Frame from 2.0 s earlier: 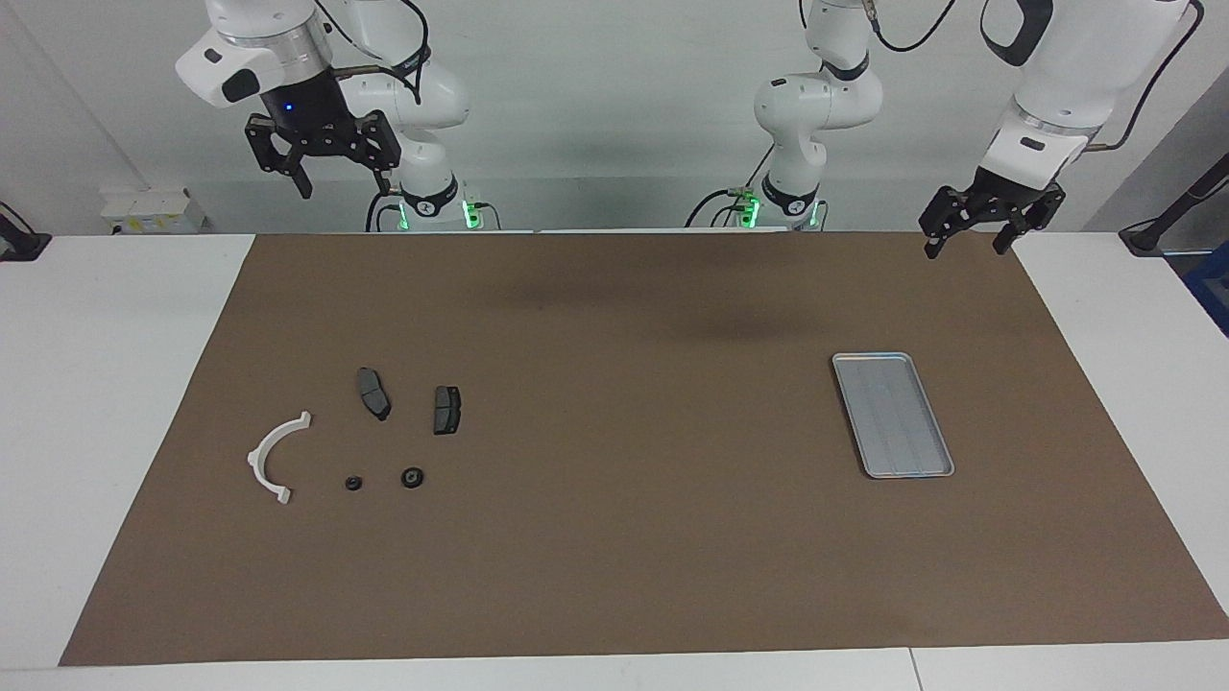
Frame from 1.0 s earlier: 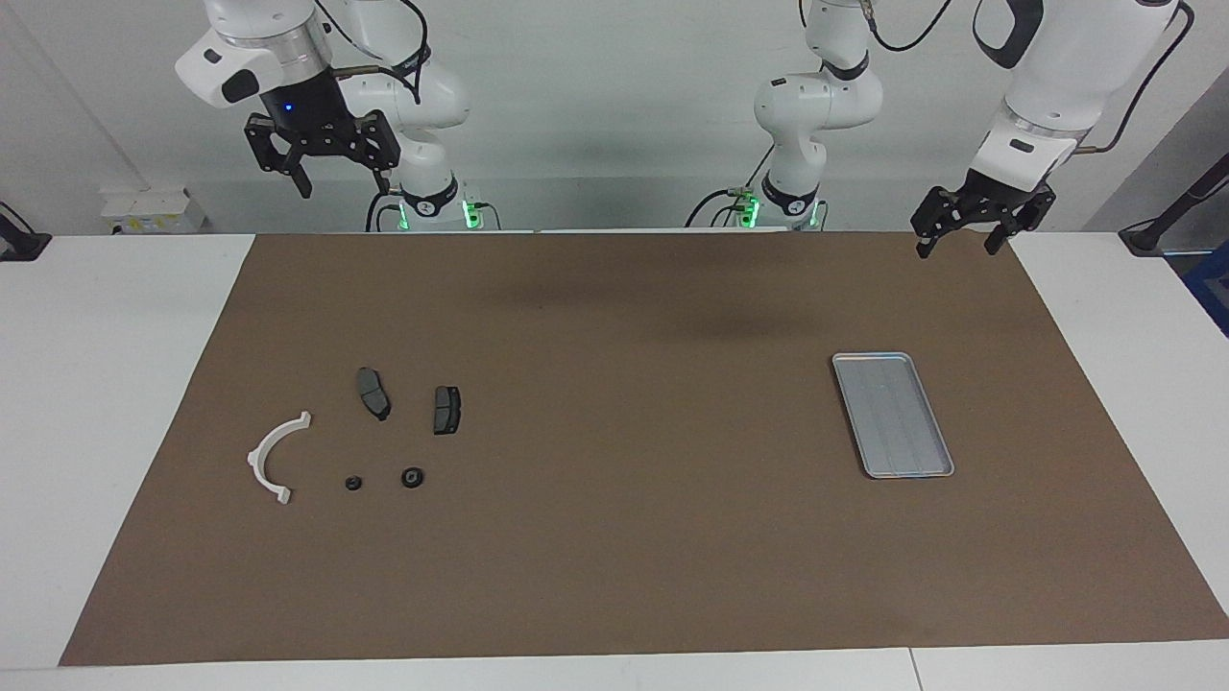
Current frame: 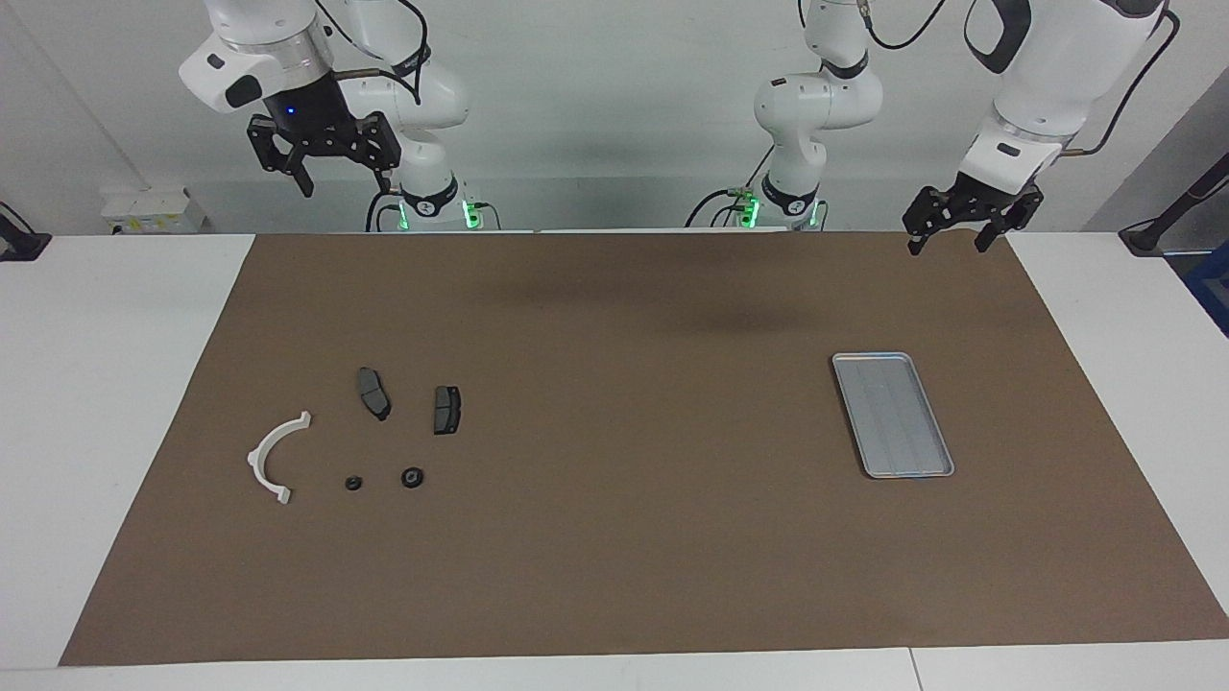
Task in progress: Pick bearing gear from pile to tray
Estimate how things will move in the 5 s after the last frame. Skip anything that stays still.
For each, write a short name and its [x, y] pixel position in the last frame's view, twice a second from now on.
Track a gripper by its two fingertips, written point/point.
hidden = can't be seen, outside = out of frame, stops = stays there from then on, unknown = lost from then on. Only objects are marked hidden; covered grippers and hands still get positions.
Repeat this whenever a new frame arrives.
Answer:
larger black bearing gear: [411, 476] [411, 476] [411, 476] [411, 476] [411, 476] [411, 476] [411, 476] [411, 476] [411, 476] [408, 471] [430, 424]
robot's left gripper: [917, 250]/[979, 246] [918, 254]/[980, 250] [913, 269]/[974, 265] [911, 270]/[971, 266] [906, 277]/[966, 273] [905, 281]/[964, 277] stops
robot's right gripper: [314, 199]/[385, 197] [336, 272]/[401, 270] [365, 379]/[423, 379] [386, 429]/[440, 436] [383, 455]/[435, 466] [379, 461]/[432, 473] [380, 469]/[431, 482] [385, 473]/[428, 485] [395, 479]/[414, 485] [393, 474]/[413, 480] [385, 424]/[408, 427]

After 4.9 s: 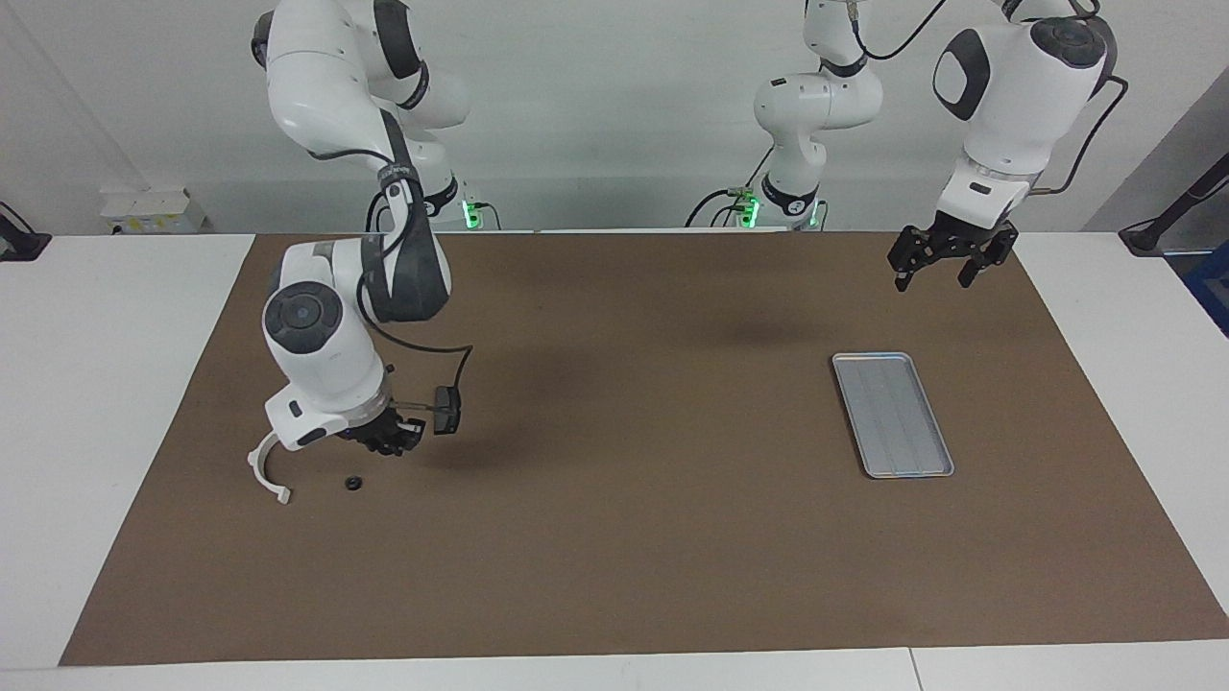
larger black bearing gear: [394, 445] [527, 367] [644, 342] [666, 381] [665, 392] stops
robot's left gripper: [904, 287]/[963, 282] [905, 289]/[964, 284] [910, 290]/[968, 285] [906, 297]/[963, 292] [905, 299]/[961, 294] [904, 300]/[960, 294] [795, 331]/[849, 320] [696, 391]/[747, 378] [665, 407]/[712, 393] [649, 405]/[696, 392] [643, 401]/[688, 388]
robot's right gripper: [375, 447]/[398, 451] [497, 363]/[519, 370] [638, 346]/[656, 355] [652, 382]/[669, 391] [652, 394]/[668, 403] [606, 385]/[646, 414] [435, 397]/[489, 421] [336, 437]/[387, 458] [325, 455]/[374, 476] [323, 467]/[371, 487] [327, 473]/[371, 491]

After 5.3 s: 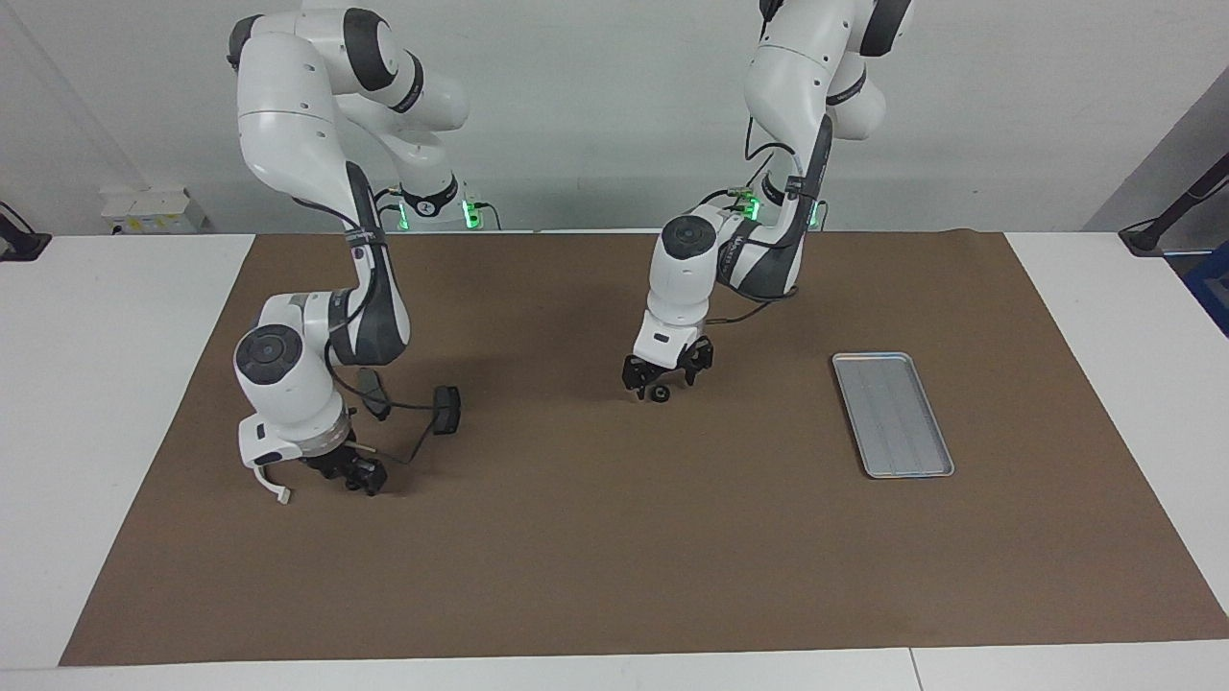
larger black bearing gear: [659, 393] [659, 393] [659, 393] [659, 393] [685, 393] [810, 386] [921, 354] [905, 356] [893, 358] [886, 365] [879, 373]
smaller black bearing gear: [353, 482] [353, 482] [355, 484] [356, 485] [361, 470] [396, 402] [540, 362] [626, 376] [651, 401] stops
robot's left gripper: [639, 397]/[685, 384] [644, 400]/[685, 388] [645, 402]/[687, 390] [650, 403]/[681, 394] [668, 406]/[685, 401] [818, 388]/[838, 383] [919, 362]/[939, 361] [898, 362]/[917, 361] [889, 365]/[908, 364] [882, 373]/[901, 372] [878, 381]/[896, 380]
robot's right gripper: [330, 476]/[369, 492] [334, 482]/[365, 494] [343, 486]/[362, 494] [347, 488]/[359, 493] [337, 468]/[350, 472] [374, 394]/[390, 398] [534, 358]/[547, 364] [625, 376]/[637, 382] [645, 405]/[655, 411] [640, 409]/[651, 415] [618, 402]/[658, 428]

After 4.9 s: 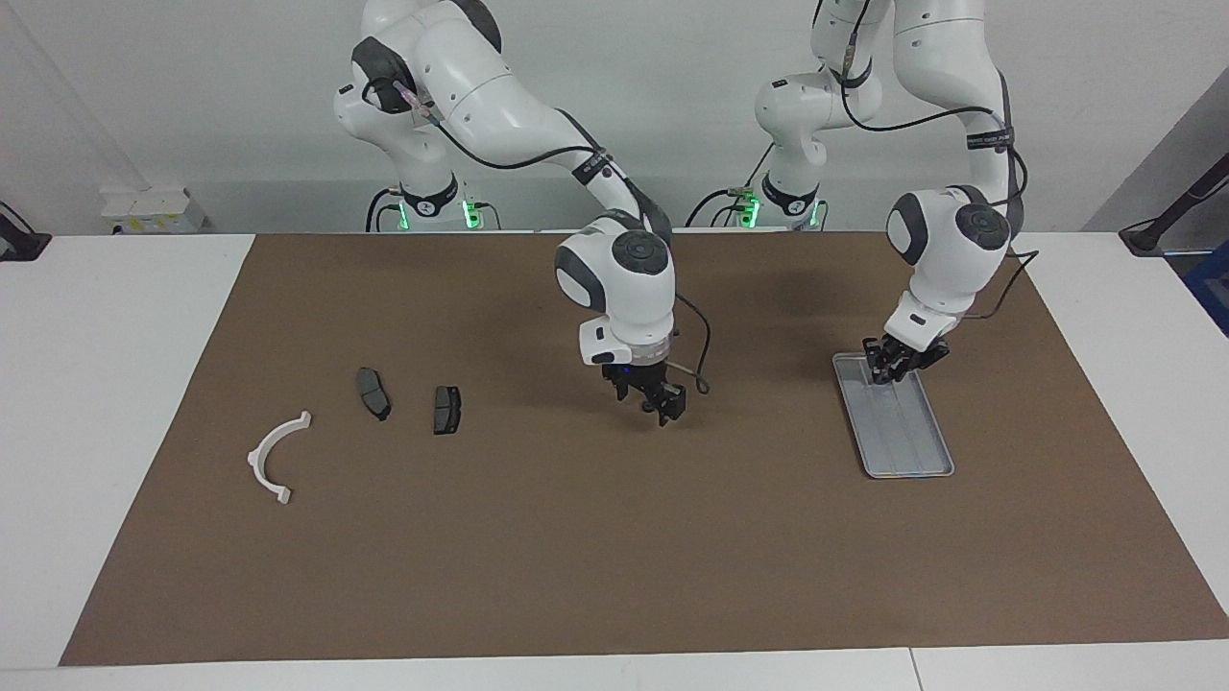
smaller black bearing gear: [647, 405] [647, 405] [647, 405] [647, 405] [647, 405] [647, 405] [647, 405] [647, 405] [650, 406] [749, 401] [875, 393]
robot's left gripper: [879, 380]/[897, 379] [869, 387]/[890, 386] [862, 385]/[904, 383] [740, 402]/[781, 396] [681, 413]/[721, 404] [647, 408]/[687, 399] [644, 407]/[679, 399] [634, 406]/[668, 397] [643, 407]/[657, 404] [678, 422]/[690, 419] [867, 390]/[881, 389]
robot's right gripper: [624, 401]/[660, 423] [537, 415]/[584, 441] [414, 408]/[474, 421] [389, 412]/[449, 424] [379, 414]/[439, 425] [326, 404]/[395, 400] [316, 322]/[385, 317] [309, 258]/[379, 254] [301, 247]/[370, 244] [294, 248]/[364, 246] [290, 252]/[362, 249]

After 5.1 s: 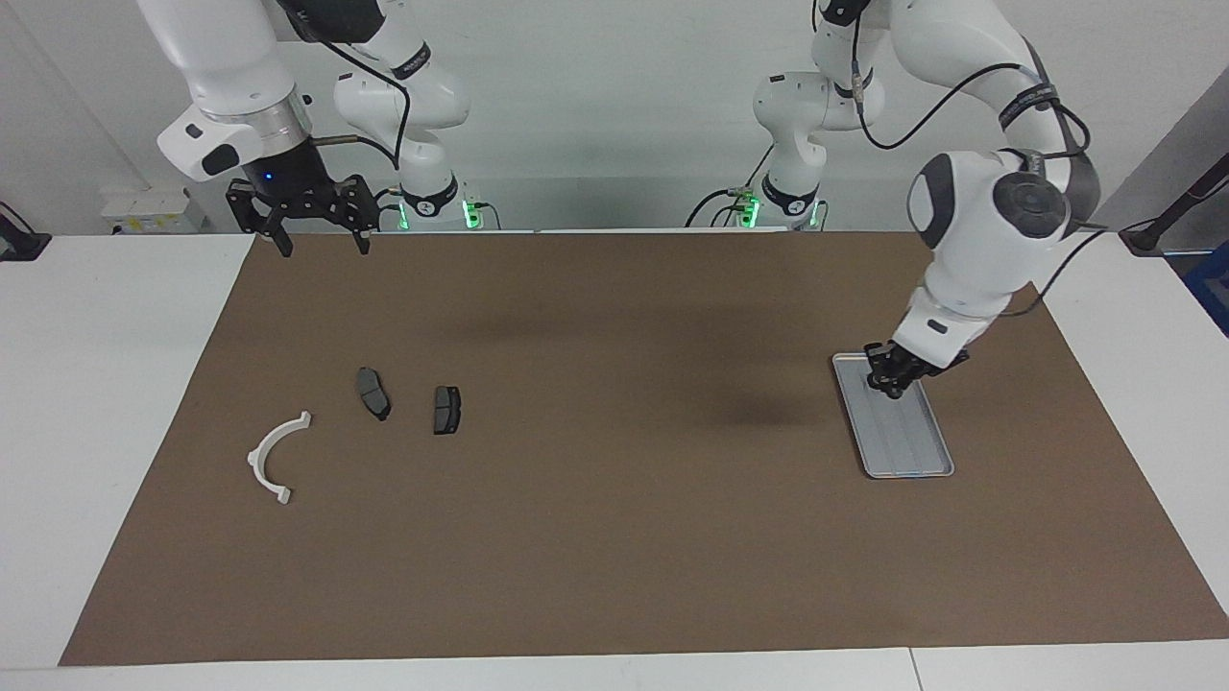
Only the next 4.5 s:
smaller black bearing gear: [891, 392] [919, 406] [897, 414] [889, 417] stops
robot's left gripper: [891, 387]/[905, 386] [911, 409]/[924, 409] [893, 413]/[905, 413] [886, 415]/[898, 415] [878, 416]/[901, 416] [886, 416]/[927, 416] [981, 335]/[1048, 330] [991, 269]/[1056, 261] [969, 248]/[1032, 240] [942, 244]/[1006, 238]

